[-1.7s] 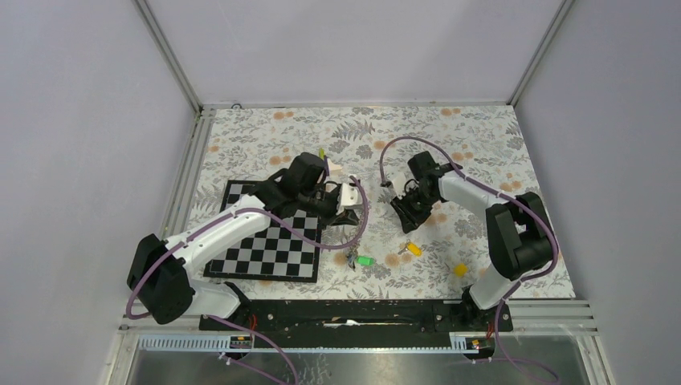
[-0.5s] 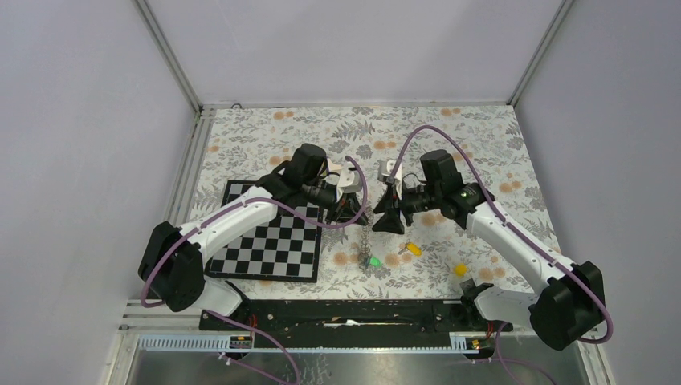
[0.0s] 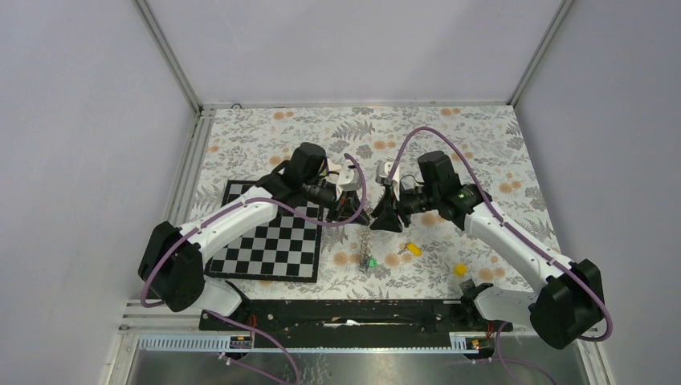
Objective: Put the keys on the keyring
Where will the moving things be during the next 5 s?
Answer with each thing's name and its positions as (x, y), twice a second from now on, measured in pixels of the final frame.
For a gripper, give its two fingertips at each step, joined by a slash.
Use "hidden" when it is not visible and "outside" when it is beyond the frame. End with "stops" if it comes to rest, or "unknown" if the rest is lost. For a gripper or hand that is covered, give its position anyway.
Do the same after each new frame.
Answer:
key with green tag: (371, 263) (359, 250) (349, 254) (362, 265) (369, 260) (365, 257) (357, 259) stops
robot's right gripper: (370, 227)/(371, 216) (370, 223)/(370, 223) (377, 228)/(379, 213) (376, 229)/(376, 218) (377, 231)/(377, 219) (378, 236)/(378, 224) (375, 241)/(374, 230) (372, 236)/(371, 225) (369, 230)/(369, 225) stops

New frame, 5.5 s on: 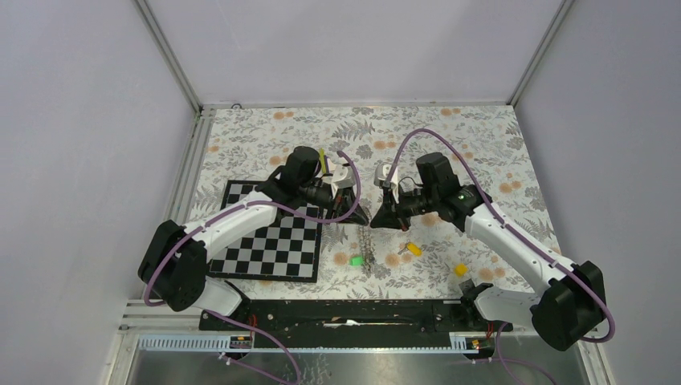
large metal keyring: (365, 240) (372, 238) (375, 236) (373, 233) (373, 235) (375, 235) (374, 235) (375, 230) (377, 236) (384, 228) (394, 220)
key with green tag: (358, 261) (363, 262) (366, 262) (366, 261) (367, 266) (373, 264) (373, 264) (371, 256) (369, 269) (375, 253) (386, 233)
robot's left gripper: (368, 222)/(368, 222) (370, 207)/(368, 223) (376, 211)/(375, 222) (377, 214)/(377, 218) (377, 220)/(377, 220) (375, 224)/(375, 224) (376, 220)/(376, 220) (376, 221)/(376, 221) (375, 217)/(373, 223) (366, 197)/(368, 216) (359, 185)/(366, 202)
robot's right gripper: (370, 224)/(370, 224) (380, 219)/(380, 219) (380, 220)/(380, 220) (379, 220)/(379, 220) (379, 222)/(380, 220) (379, 223)/(381, 217) (378, 223)/(379, 217) (378, 222)/(378, 221) (382, 224)/(382, 224) (396, 213)/(396, 213) (405, 194)/(405, 194)

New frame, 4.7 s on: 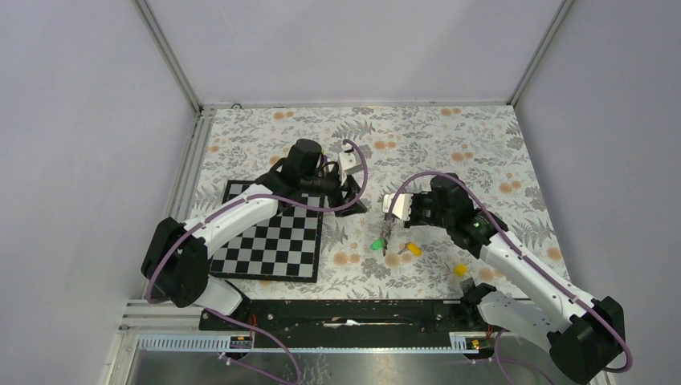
key with green tag: (378, 245) (386, 231) (381, 238) (371, 256) (372, 255) (374, 255) (376, 252) (378, 250) (377, 252) (377, 248) (376, 245)
robot's left gripper: (362, 192)/(366, 209) (356, 184)/(365, 201) (360, 184)/(367, 202) (369, 199)/(367, 218) (379, 213)/(375, 233) (381, 215)/(378, 231) (381, 221)/(381, 227) (383, 223)/(383, 223) (381, 220)/(380, 225) stops
robot's right gripper: (400, 202)/(400, 202) (408, 192)/(408, 192) (396, 196)/(396, 196) (381, 213)/(381, 213) (381, 211)/(381, 211) (382, 210)/(382, 210) (383, 208)/(383, 208) (384, 207)/(384, 207) (386, 206)/(386, 206) stops

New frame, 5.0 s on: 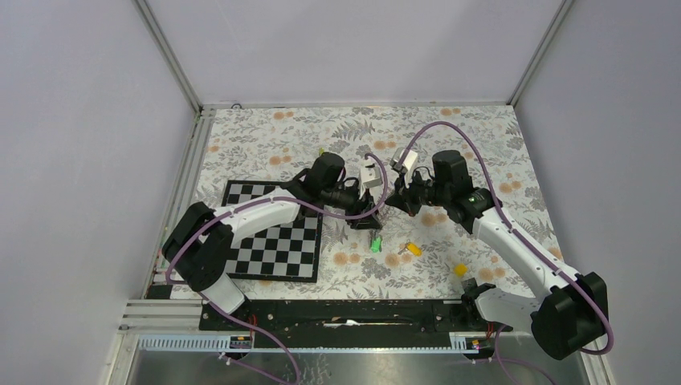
robot's left gripper: (380, 216)/(382, 227) (383, 217)/(384, 221) (384, 216)/(384, 216) (384, 210)/(385, 213) (384, 212)/(385, 215) (385, 215)/(387, 218) (389, 211)/(390, 214) (390, 214)/(392, 217) (391, 213)/(393, 215) (391, 212)/(391, 212) (386, 211)/(386, 211)

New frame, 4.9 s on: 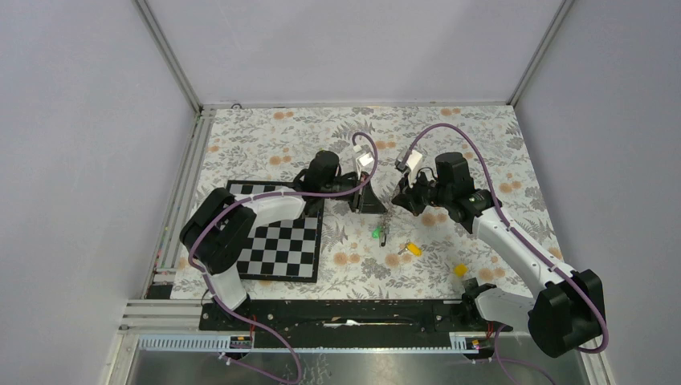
large metal keyring: (388, 213) (385, 214) (387, 215) (389, 215) (390, 214) (390, 214) (389, 213) (385, 208) (382, 199) (381, 204) (379, 206)
robot's left gripper: (387, 211)/(387, 211) (383, 207)/(383, 207) (382, 208)/(382, 208) (382, 207)/(386, 211) (386, 212)/(389, 214) (387, 213)/(387, 213) (386, 212)/(386, 212) (386, 204)/(386, 204) (380, 191)/(380, 191) stops
robot's right gripper: (393, 200)/(393, 200) (393, 200)/(393, 200) (394, 201)/(394, 201) (394, 202)/(394, 202) (393, 202)/(393, 202) (394, 202)/(394, 202) (394, 202)/(394, 202) (393, 199)/(399, 190) (400, 197)/(405, 185) (389, 209)/(393, 194) (385, 206)/(388, 192)

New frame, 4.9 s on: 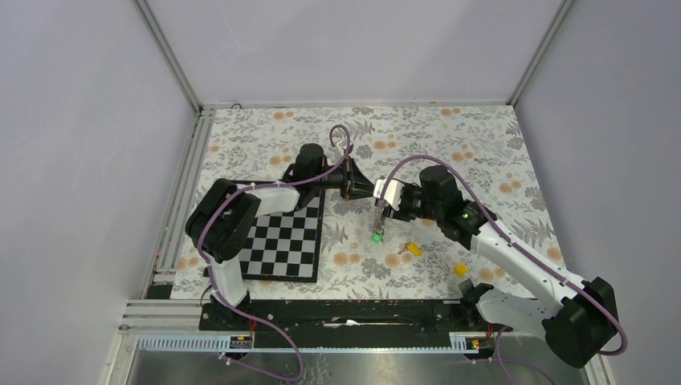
large metal keyring: (379, 206) (377, 207) (377, 207) (376, 208) (378, 208) (379, 209) (379, 209) (379, 210) (379, 211) (378, 212) (369, 216)
key with green tag: (377, 237) (376, 238) (376, 240) (373, 235) (367, 229) (366, 234) (365, 240) (363, 244) (365, 244) (362, 234) (348, 236)

